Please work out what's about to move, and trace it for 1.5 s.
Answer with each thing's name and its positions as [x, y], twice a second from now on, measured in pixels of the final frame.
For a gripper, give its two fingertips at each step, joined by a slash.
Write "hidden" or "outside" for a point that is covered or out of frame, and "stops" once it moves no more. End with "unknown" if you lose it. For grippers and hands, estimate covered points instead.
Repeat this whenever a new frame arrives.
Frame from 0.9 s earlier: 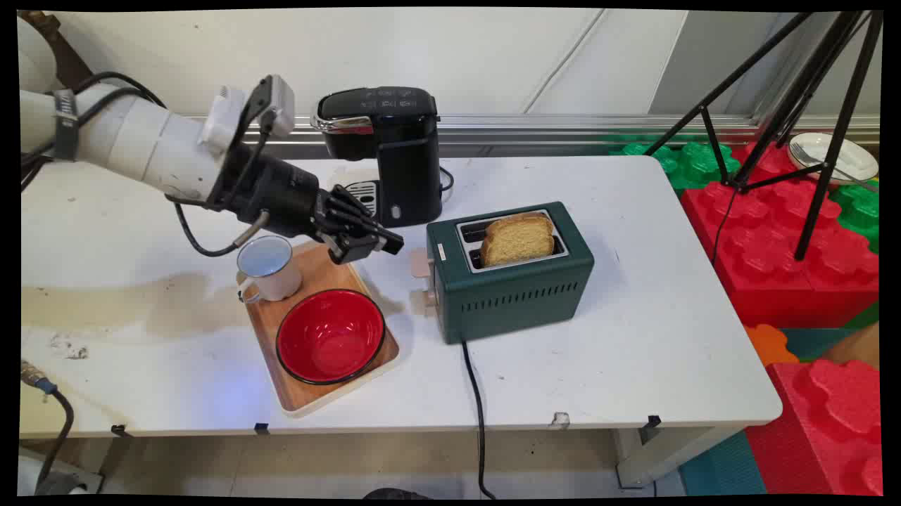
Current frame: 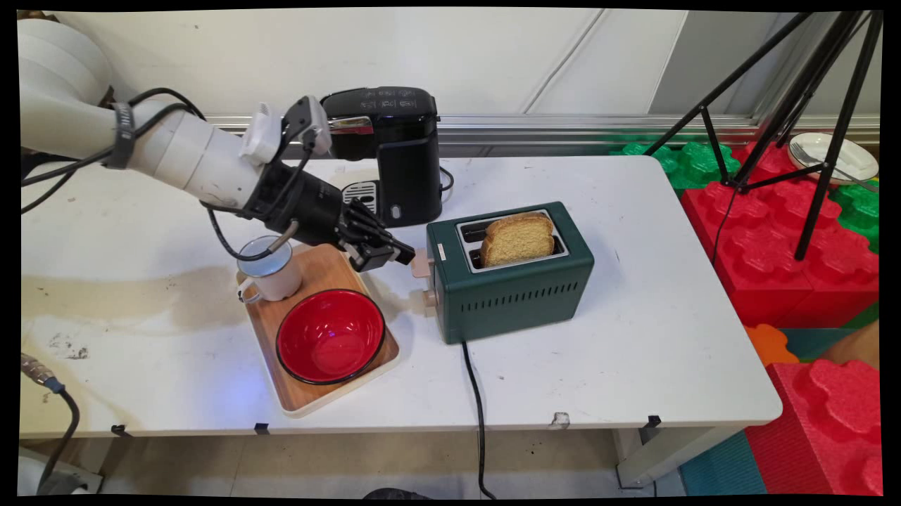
pink toaster lever: [420, 263] [421, 265] [422, 274] [424, 284]
black robot gripper: [408, 261]/[412, 254] [417, 262]/[421, 255] [420, 271]/[424, 264] [418, 283]/[423, 276]

